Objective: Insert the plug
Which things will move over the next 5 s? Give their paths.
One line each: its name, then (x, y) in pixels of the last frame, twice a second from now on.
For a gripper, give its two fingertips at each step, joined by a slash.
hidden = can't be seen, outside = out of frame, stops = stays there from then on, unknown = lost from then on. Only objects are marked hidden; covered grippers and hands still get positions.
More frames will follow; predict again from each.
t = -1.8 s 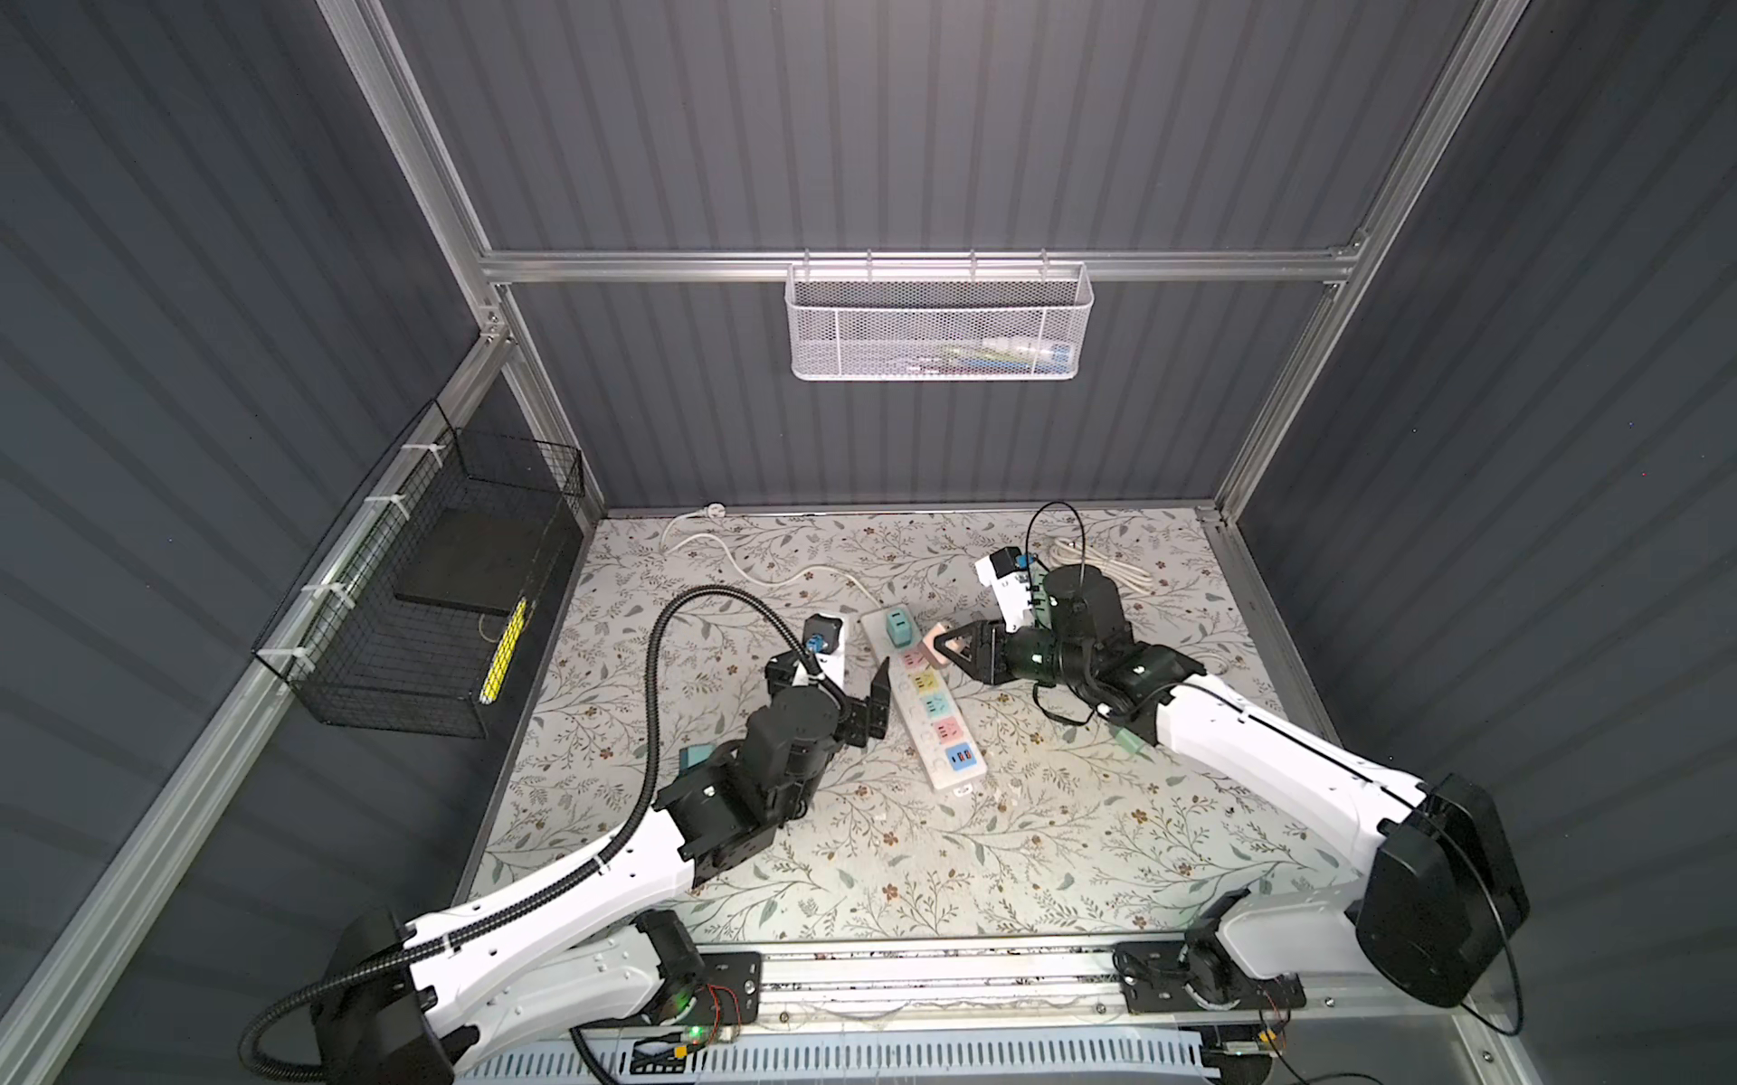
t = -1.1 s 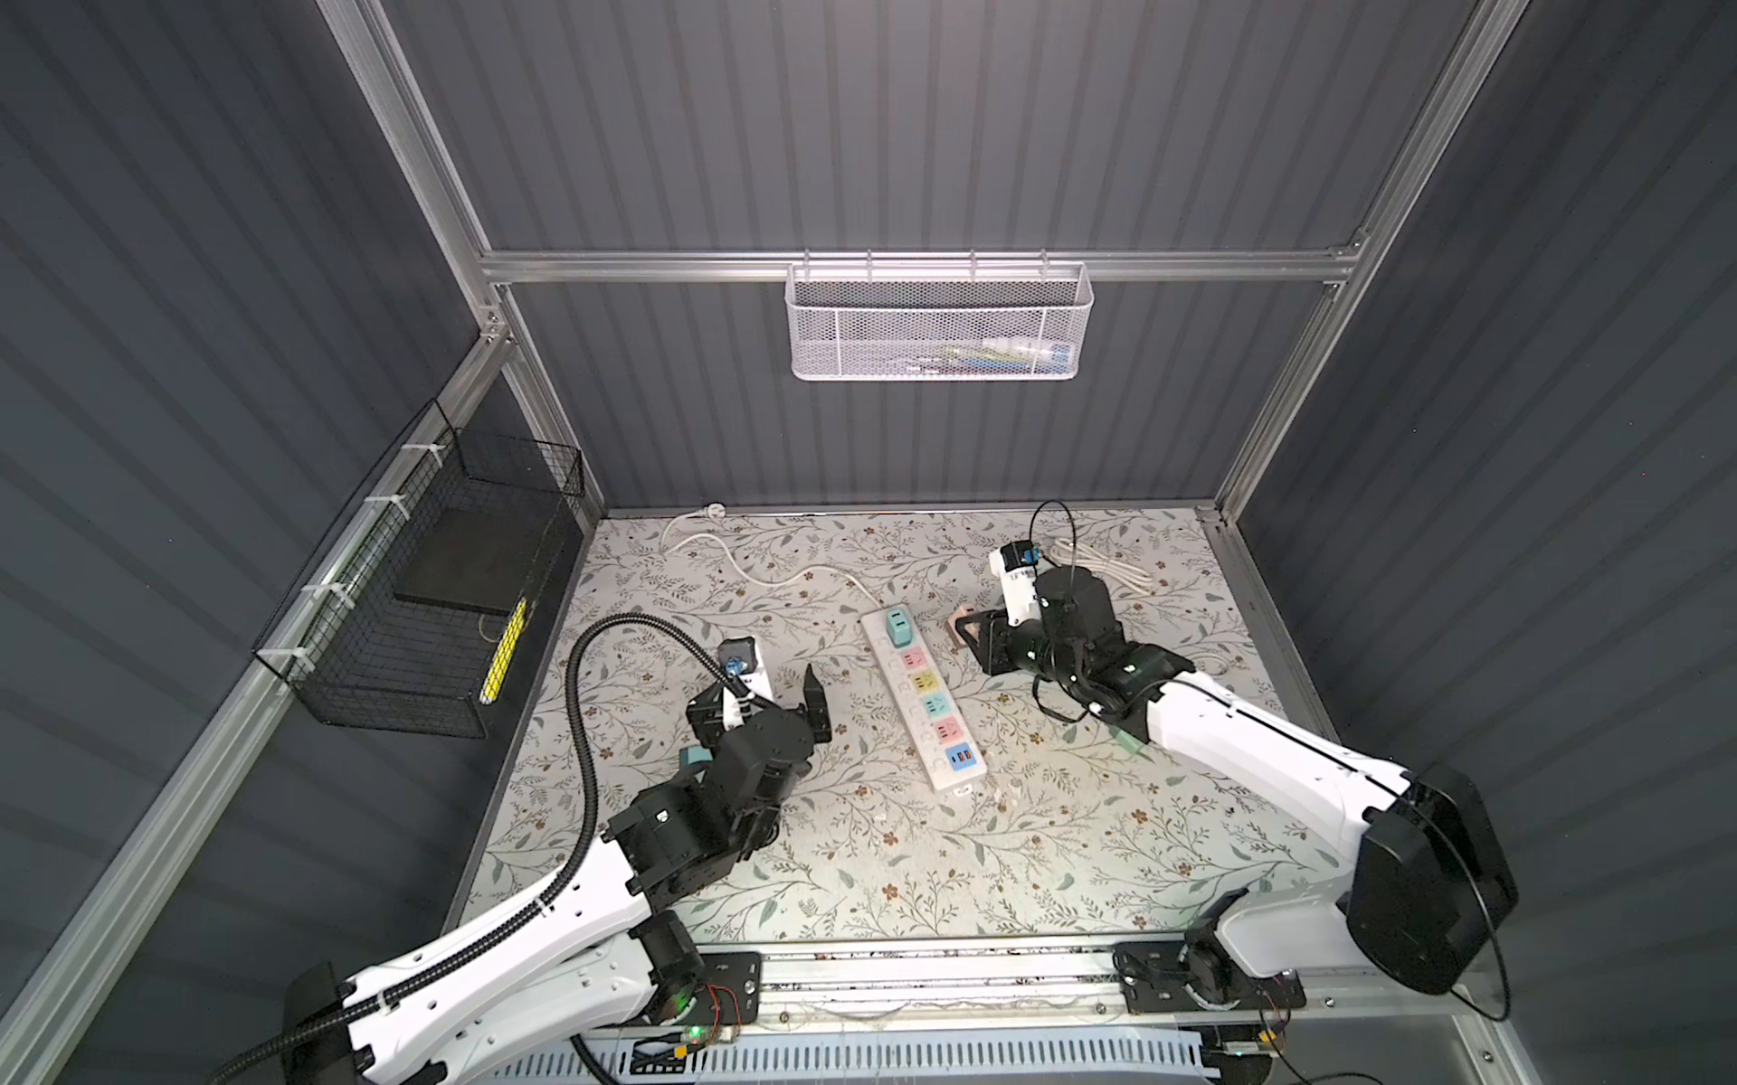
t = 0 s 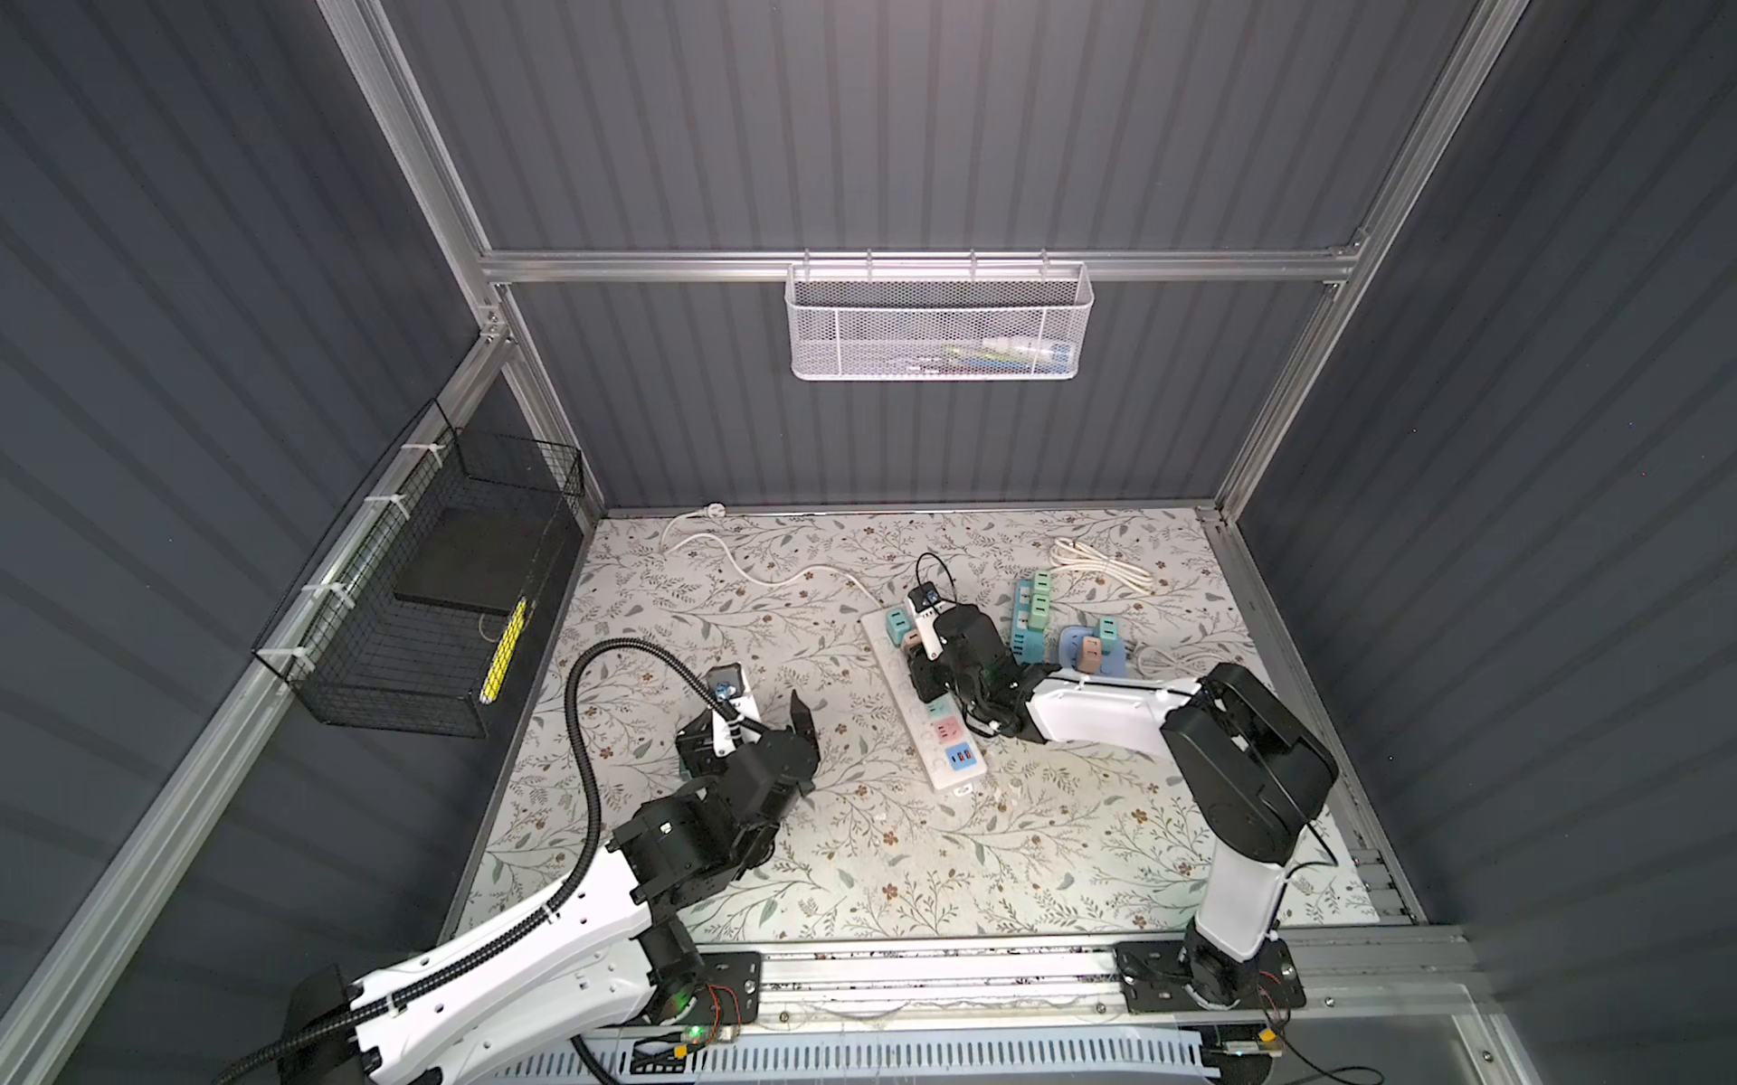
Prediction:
robot's right gripper: (906, 650)/(921, 642) (904, 647)/(919, 639) (904, 648)/(920, 641) (904, 649)/(920, 643) (900, 650)/(916, 644) (901, 652)/(917, 646) (899, 655)/(915, 649) (898, 672)/(923, 661) (898, 623)/(935, 610) (911, 645)/(947, 633) (912, 646)/(951, 635)

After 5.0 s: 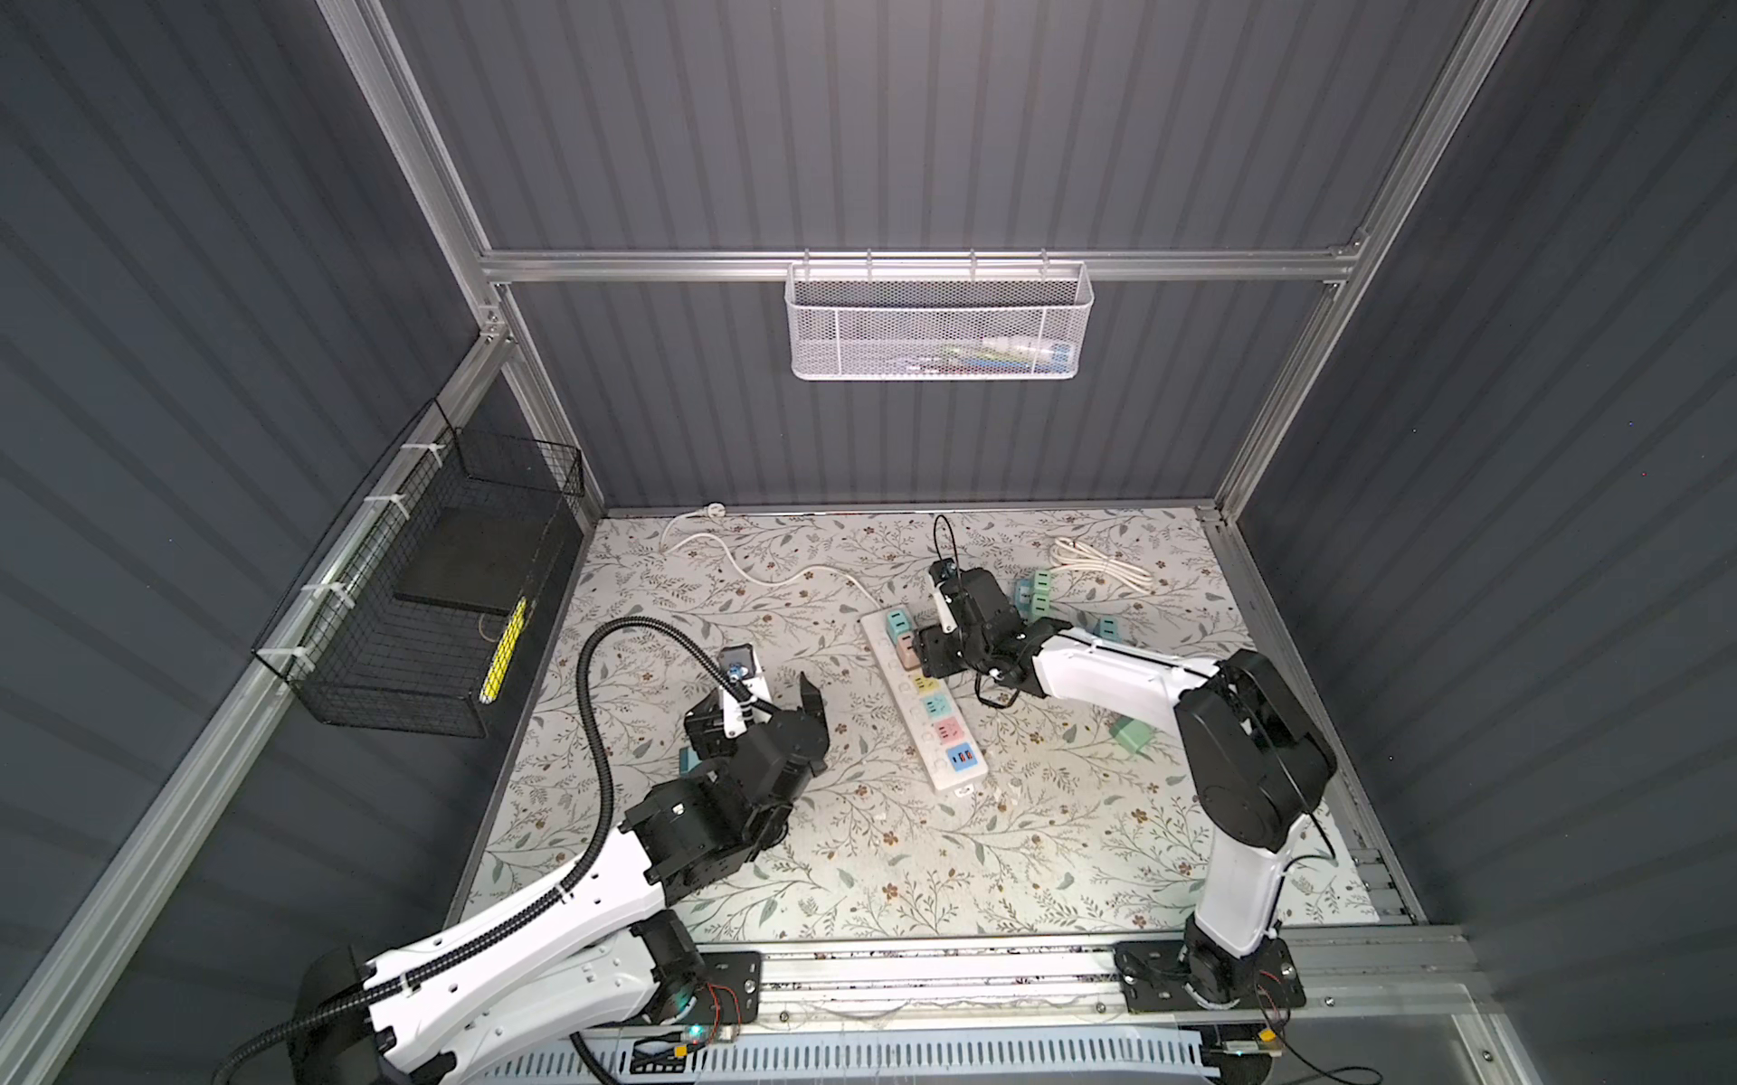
robot's left gripper: (719, 691)/(799, 677) (667, 718)/(730, 678) (668, 738)/(721, 694) (670, 749)/(724, 706) (686, 753)/(736, 712) (724, 770)/(774, 735) (742, 761)/(793, 742) (756, 750)/(809, 742) (753, 760)/(793, 755) (760, 754)/(788, 751) (832, 711)/(860, 719)
robot's right gripper: (912, 646)/(951, 635) (940, 651)/(994, 638) (958, 694)/(1013, 680) (963, 692)/(1019, 679) (971, 686)/(1031, 674) (971, 685)/(1032, 673) (970, 687)/(1029, 675) (970, 687)/(1028, 675) (970, 687)/(1026, 676) stops

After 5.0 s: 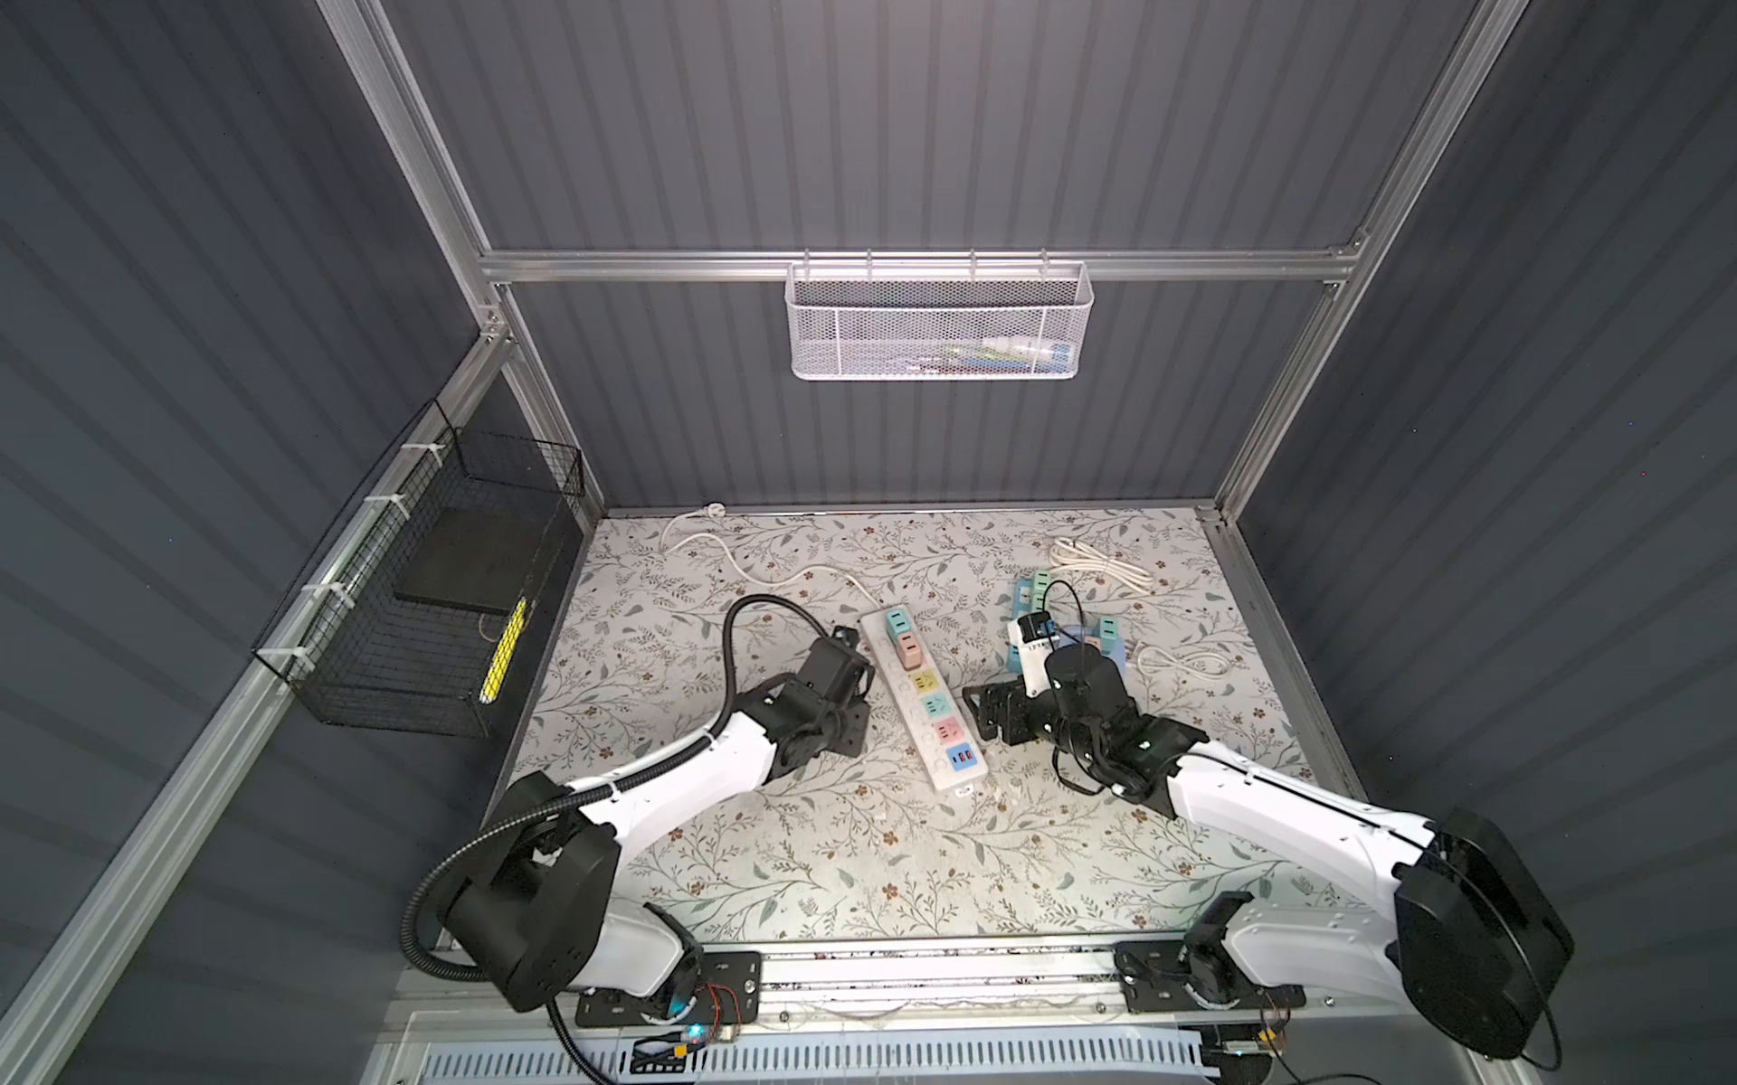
teal plug: hidden hidden (931, 708) (932, 707) (933, 706) (933, 703) (931, 700) (935, 687) (937, 674) stops
robot's left gripper: (833, 711)/(860, 719) (899, 687)/(924, 704) (919, 695)/(943, 716) (923, 697)/(946, 719) (923, 697)/(946, 718) (929, 697)/(951, 719) (911, 682)/(948, 715) (772, 699)/(840, 693) (742, 727)/(813, 710) stops
robot's right gripper: (964, 693)/(1015, 681) (941, 706)/(971, 693) (941, 701)/(957, 694) (933, 707)/(944, 703) (934, 706)/(941, 704) (929, 703)/(940, 701) (931, 699)/(940, 697) (934, 690)/(948, 685) (925, 663)/(940, 657) (918, 665)/(933, 660) (909, 666)/(925, 661)

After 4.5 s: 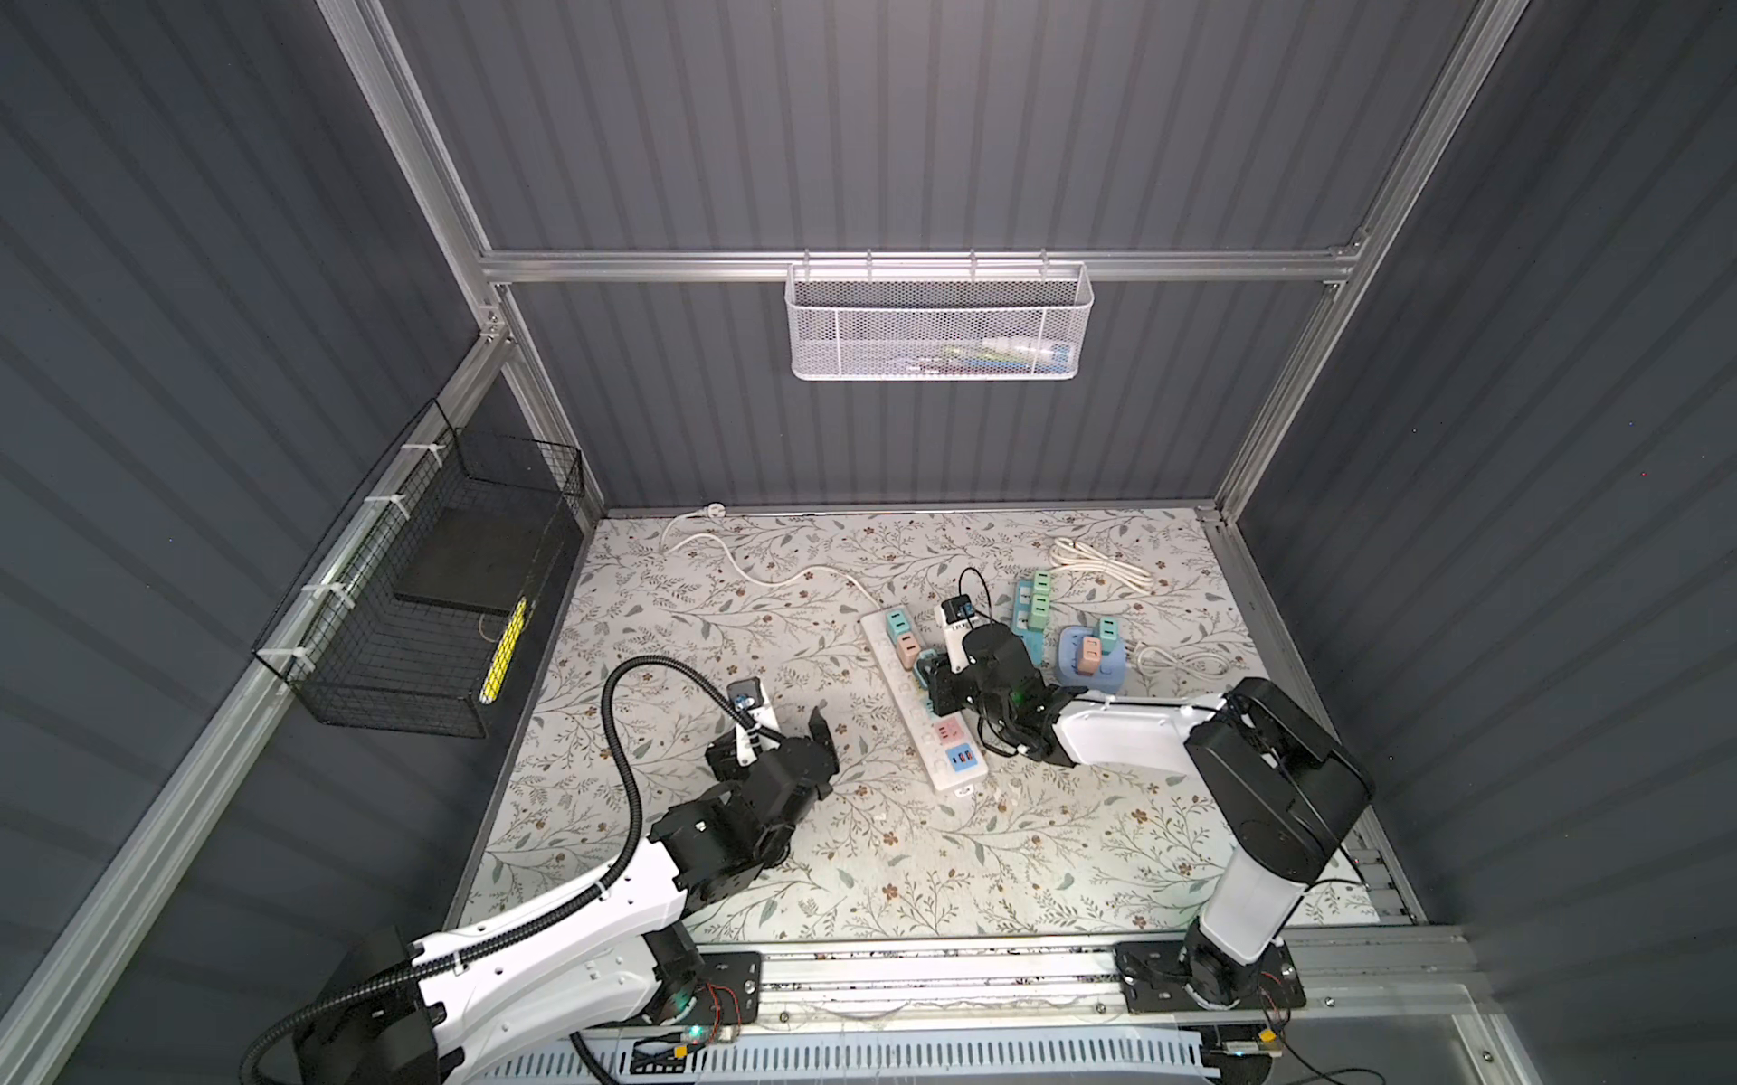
robot's left gripper: (746, 727)/(817, 713) (745, 727)/(816, 712) (745, 728)/(816, 713) (744, 728)/(816, 713) (744, 728)/(816, 713) (740, 723)/(815, 709) (747, 710)/(823, 698) (746, 709)/(822, 697) (776, 694)/(849, 684) (816, 690)/(888, 692) (812, 687)/(885, 690)
robot's right gripper: (918, 665)/(933, 660) (909, 666)/(925, 661) (915, 668)/(932, 663) (911, 674)/(928, 668) (907, 672)/(924, 666) (909, 683)/(945, 670) (910, 650)/(948, 638) (920, 668)/(959, 656) (1057, 670)/(1112, 677) (1101, 697)/(1155, 725) (1069, 718)/(1113, 745)

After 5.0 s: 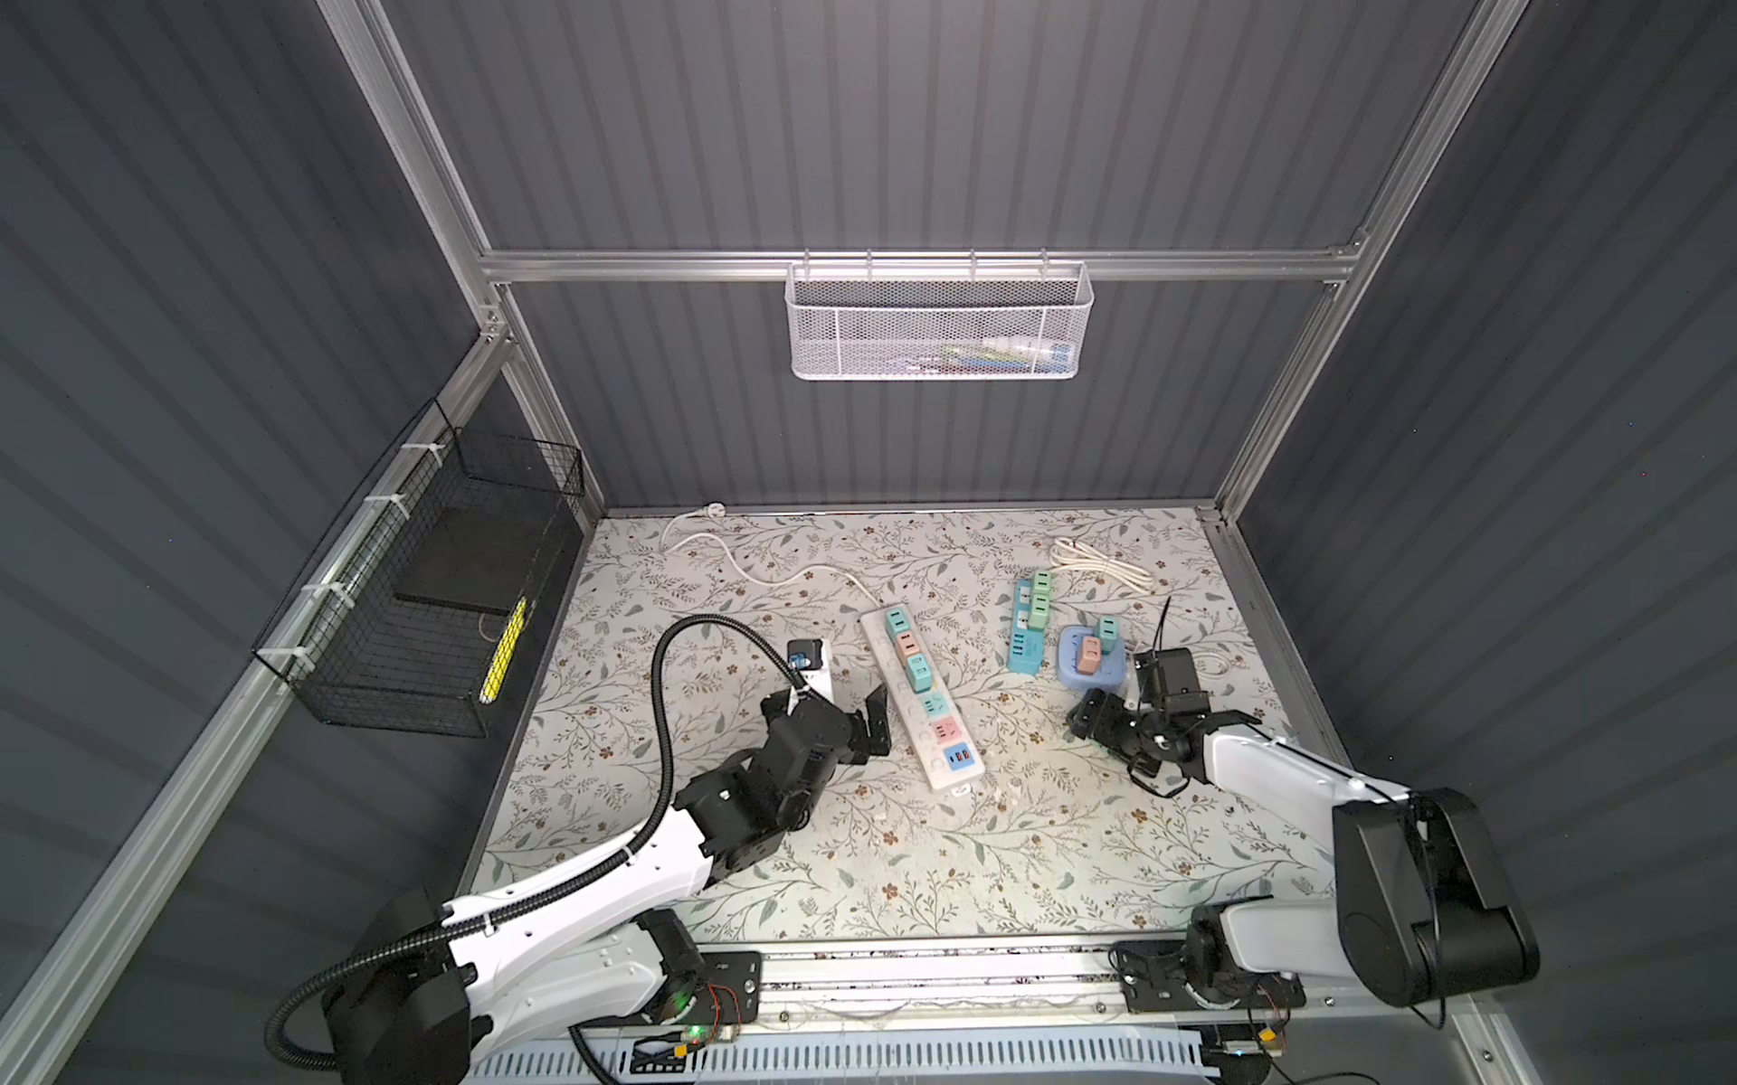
robot's left gripper: (812, 687)/(885, 690) (810, 690)/(883, 693) (809, 693)/(881, 696) (809, 691)/(882, 695) (805, 692)/(878, 694) (805, 692)/(878, 695) (805, 690)/(878, 693) (807, 691)/(880, 695) (805, 687)/(879, 690) (742, 689)/(819, 673) (662, 718)/(732, 676)
robot's right gripper: (1069, 718)/(1113, 745) (1075, 701)/(1127, 728) (1052, 716)/(1102, 732) (1060, 717)/(1104, 727) (1015, 741)/(1056, 744) (1009, 769)/(1063, 769) (1058, 767)/(1113, 782) (1029, 756)/(1080, 760) (1033, 760)/(1064, 762) (974, 724)/(1002, 718) (839, 793)/(863, 774)

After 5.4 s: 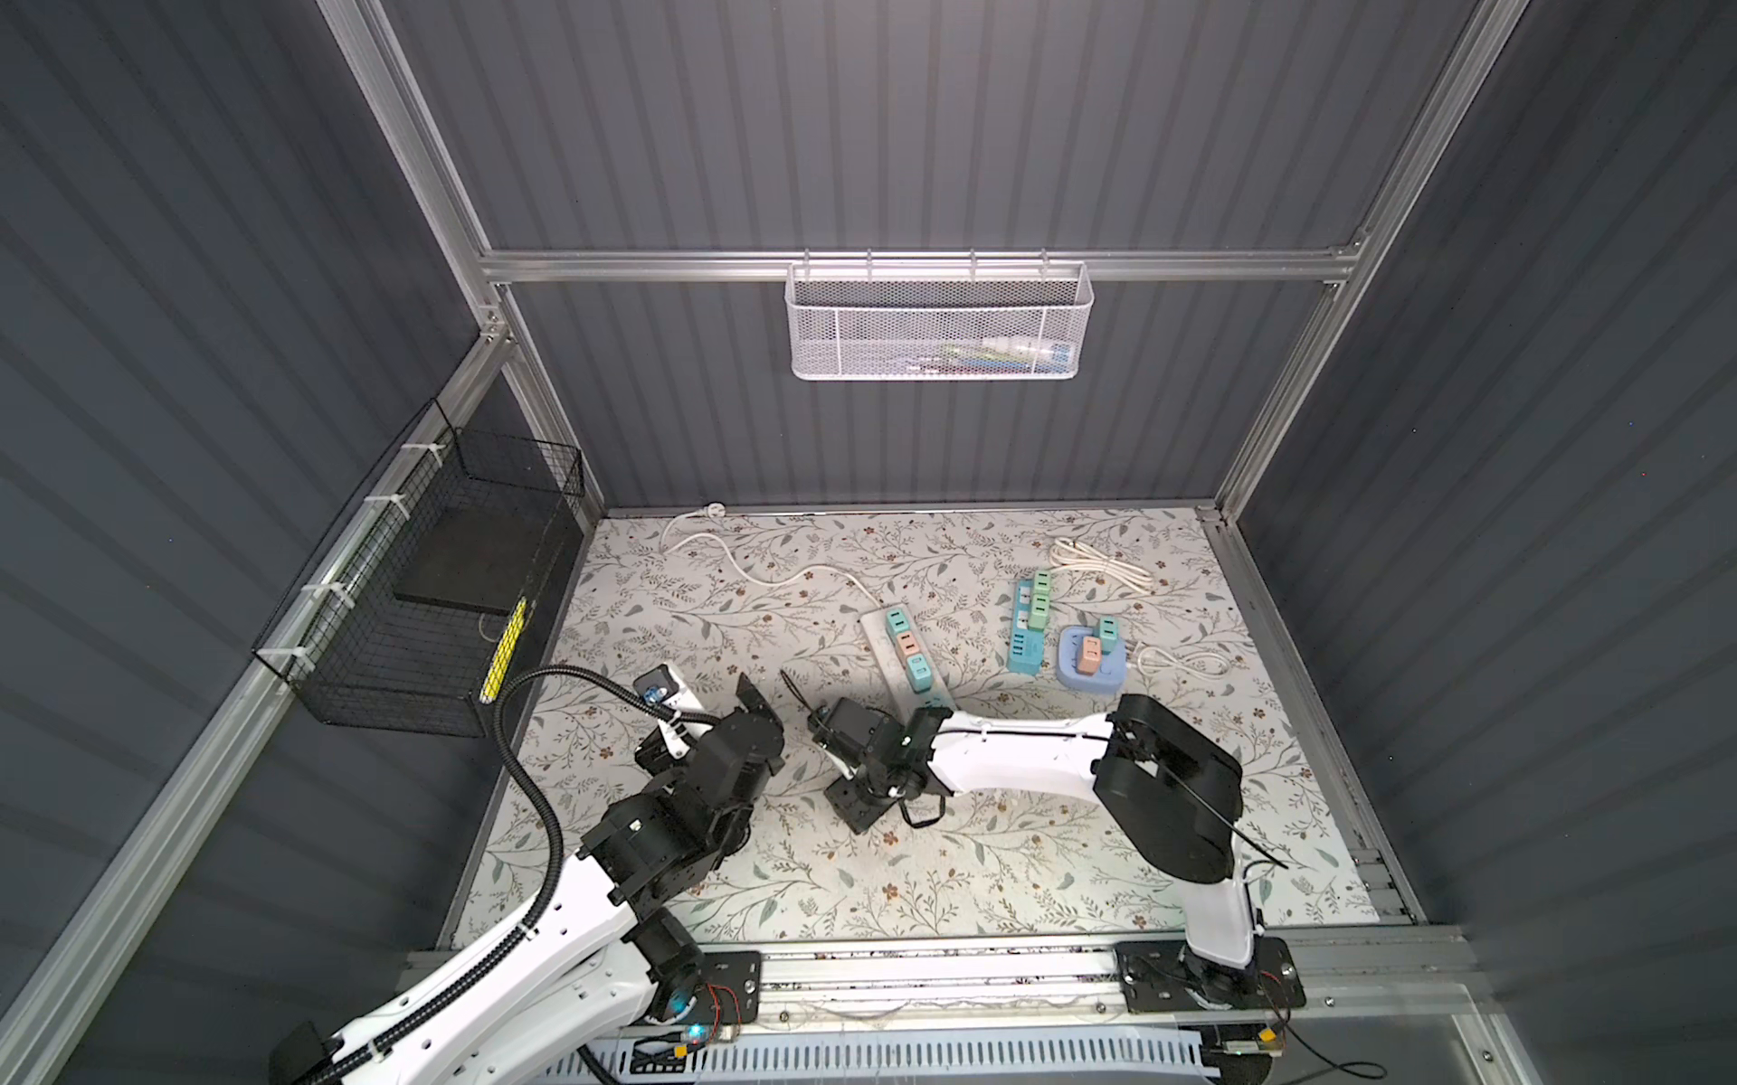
green plug: hidden (850, 787) (850, 787) hidden hidden hidden hidden hidden (911, 746) (921, 734) (925, 732)
robot's left gripper: (675, 718)/(746, 679) (685, 713)/(757, 676) (718, 704)/(793, 685) (803, 752)/(854, 763) (823, 786)/(867, 798) (829, 781)/(865, 790) (826, 787)/(860, 795) (838, 784)/(866, 793) (902, 740)/(927, 759) stops
robot's right gripper: (837, 814)/(866, 787) (870, 808)/(900, 782) (868, 777)/(909, 750) (973, 725)/(1009, 717) (976, 727)/(1008, 724) (972, 735)/(1003, 733) (969, 737)/(1001, 735) (969, 739)/(1000, 736) (954, 720)/(980, 716) (922, 741)/(943, 738) (909, 738)/(921, 736)

